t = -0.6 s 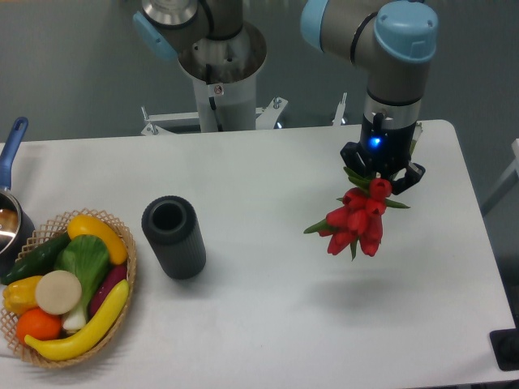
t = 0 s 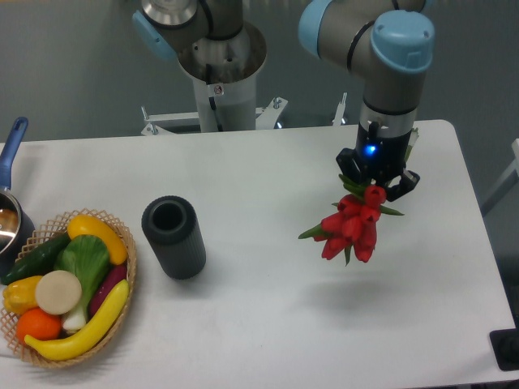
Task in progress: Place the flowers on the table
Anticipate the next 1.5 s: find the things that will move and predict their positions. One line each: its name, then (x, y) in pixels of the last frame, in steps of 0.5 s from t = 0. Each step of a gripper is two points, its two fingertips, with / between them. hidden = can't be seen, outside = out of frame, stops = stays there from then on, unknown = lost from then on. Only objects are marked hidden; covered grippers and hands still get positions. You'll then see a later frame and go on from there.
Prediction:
red tulip bouquet: (357, 216) (335, 239) (313, 266) (318, 281)
gripper: (370, 206)/(370, 206) (347, 228)/(347, 228) (321, 258)/(319, 257) (341, 268)/(301, 246)

